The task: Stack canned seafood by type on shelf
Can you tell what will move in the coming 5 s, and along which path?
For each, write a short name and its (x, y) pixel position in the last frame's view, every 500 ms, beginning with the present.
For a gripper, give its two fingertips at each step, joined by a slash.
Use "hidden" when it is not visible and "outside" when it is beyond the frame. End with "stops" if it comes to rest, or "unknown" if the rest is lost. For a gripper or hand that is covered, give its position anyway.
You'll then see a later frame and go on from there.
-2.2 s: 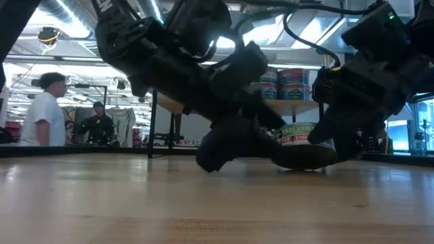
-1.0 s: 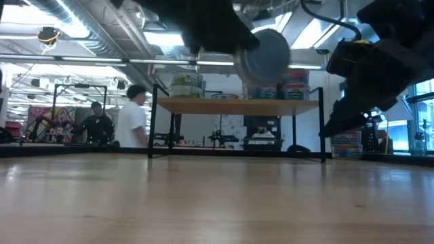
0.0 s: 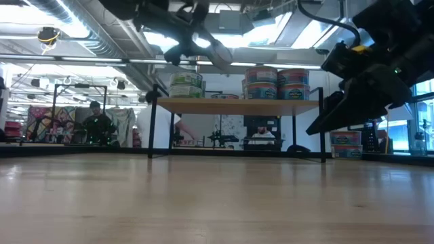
green-label tuna can: (220, 56) (226, 72) (229, 81) (229, 82) (227, 82) (225, 83) (225, 90) stops
robot's left gripper: (213, 53)/(218, 45) (223, 76)/(229, 68) (223, 81)/(231, 71) (222, 81)/(231, 71) (221, 79)/(230, 70) (219, 80)/(228, 72) (215, 82)/(225, 76) (211, 33)/(218, 26) (194, 61)/(199, 54) (167, 91)/(169, 84) (160, 102)/(161, 97)
robot's right gripper: (316, 129)/(306, 133) (318, 141)/(308, 140) (318, 141)/(308, 140) (318, 141)/(308, 140) (318, 141)/(308, 140) (317, 139)/(307, 139) (318, 138)/(307, 139) (323, 139)/(309, 141) (356, 137)/(350, 131) (358, 110)/(373, 97) (356, 110)/(364, 106)

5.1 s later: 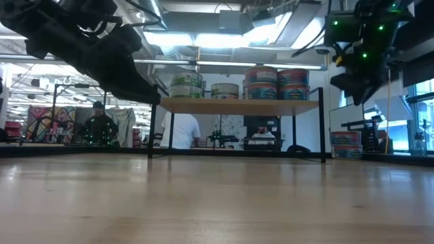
blue and red seafood can: (294, 77) (294, 77) (294, 77) (299, 75) (302, 72) (298, 72) (294, 71) stops
robot's left gripper: (160, 103)/(160, 99) (159, 104)/(157, 102) (159, 104)/(157, 103) (158, 105)/(156, 104) (157, 107)/(154, 106) (157, 107)/(154, 106) (157, 107)/(154, 106) (155, 109)/(153, 109) (157, 106)/(156, 105) stops
robot's right gripper: (356, 105)/(361, 103) (340, 91)/(341, 91) (340, 103)/(343, 103) (339, 118)/(342, 118) (340, 126)/(344, 126) (340, 124)/(344, 124) (338, 109)/(341, 109) (329, 80)/(332, 80) (313, 51)/(316, 54) (301, 56)/(316, 68) (287, 68)/(303, 75)

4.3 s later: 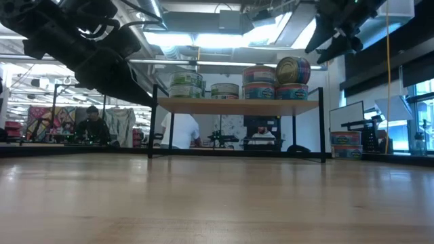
robot's left gripper: (157, 106)/(155, 106) (157, 106)/(155, 106) (157, 106)/(155, 106) (157, 106)/(155, 106) (157, 106)/(155, 106) (158, 107)/(156, 107) (158, 107)/(156, 107) (157, 107)/(156, 106) (157, 107)/(156, 106) (155, 107)/(154, 106) (131, 97)/(131, 98)
robot's right gripper: (305, 52)/(316, 63) (296, 68)/(311, 76) (289, 73)/(302, 76) (294, 65)/(301, 66) (297, 69)/(299, 64) (296, 79)/(299, 70) (294, 79)/(298, 69) (289, 85)/(295, 74) (287, 81)/(294, 72) (311, 75)/(317, 72) (338, 98)/(341, 87)

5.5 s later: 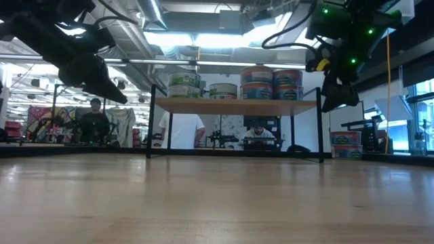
green-label tuna can: (223, 90) (216, 90) (210, 90) (210, 90) (210, 90) (210, 90) (210, 90) (210, 90) (210, 90) (208, 89) (205, 89)
blue and red seafood can: (288, 78) (280, 78) (273, 78) (273, 78) (273, 78) (273, 78) (273, 78) (273, 78) (273, 78) (270, 77) (267, 77)
blue and red seafood can: (346, 138) (346, 138) (346, 138) (346, 138) (346, 138) (346, 138) (346, 138) (352, 138) (363, 137) (368, 137) (372, 136)
blue and red seafood can: (347, 152) (347, 152) (347, 152) (347, 152) (347, 152) (347, 152) (347, 152) (353, 152) (363, 152) (368, 153) (372, 154)
wooden shelf with black frame: (235, 117) (227, 117) (219, 117) (219, 117) (219, 117) (219, 117) (219, 117) (219, 117) (219, 117) (216, 116) (214, 116)
robot's right gripper: (321, 111)/(321, 95) (311, 107)/(312, 92) (303, 100)/(308, 87) (319, 95)/(329, 94) (332, 113)/(332, 113) (333, 120)/(336, 120) (339, 130)/(342, 130) (345, 136)/(348, 135) (358, 133)/(361, 132) (361, 132)/(363, 130) (368, 128)/(370, 127)

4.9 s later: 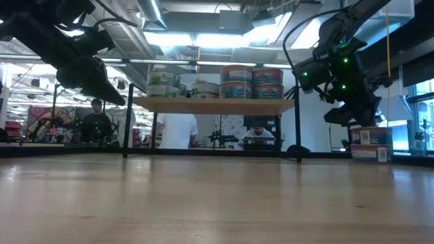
blue and red seafood can: (371, 136) (372, 136) (372, 136) (372, 136) (372, 136) (377, 136) (389, 134) (360, 131) (305, 126) (304, 126) (315, 126)
blue and red seafood can: (372, 154) (372, 154) (372, 154) (372, 154) (372, 154) (377, 154) (389, 155) (361, 156) (305, 156) (305, 156) (315, 157)
robot's left gripper: (124, 102)/(124, 104) (124, 102)/(124, 104) (124, 102)/(124, 104) (126, 100)/(126, 102) (128, 97)/(129, 99) (128, 97)/(129, 99) (128, 97)/(129, 99) (128, 99)/(129, 99) (142, 97)/(140, 93) (182, 97)/(182, 91) (245, 112)/(254, 108)
robot's right gripper: (367, 129)/(369, 127) (376, 125)/(378, 123) (387, 120)/(389, 118) (374, 111)/(376, 108) (378, 125)/(380, 123) (389, 132)/(390, 130) (401, 131)/(401, 128) (383, 132)/(384, 131) (324, 128)/(326, 129) (339, 92)/(339, 93) (368, 135)/(367, 136)

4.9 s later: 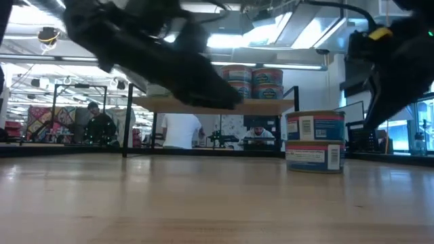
blue and red seafood can: (315, 126) (316, 126) (316, 125) (311, 123) (285, 117) (254, 147) (244, 156) (244, 156) (241, 156) (244, 153) (245, 151)
robot's left gripper: (231, 106)/(239, 100) (281, 123)/(296, 117) (291, 127)/(309, 123) (291, 119)/(307, 114) (260, 121)/(272, 114) (226, 144)/(235, 145) (200, 115)/(205, 114) (189, 130)/(192, 135) (190, 134)/(193, 139) (196, 129)/(189, 142) (220, 122)/(200, 154)
robot's right gripper: (369, 128)/(368, 128) (362, 136)/(358, 136) (349, 126)/(340, 125) (338, 119)/(329, 119) (292, 74)/(287, 82) (280, 127)/(275, 128) (276, 95)/(271, 103) (262, 125)/(261, 126) (265, 140)/(265, 140) (270, 148)/(270, 148) (273, 151)/(273, 151)

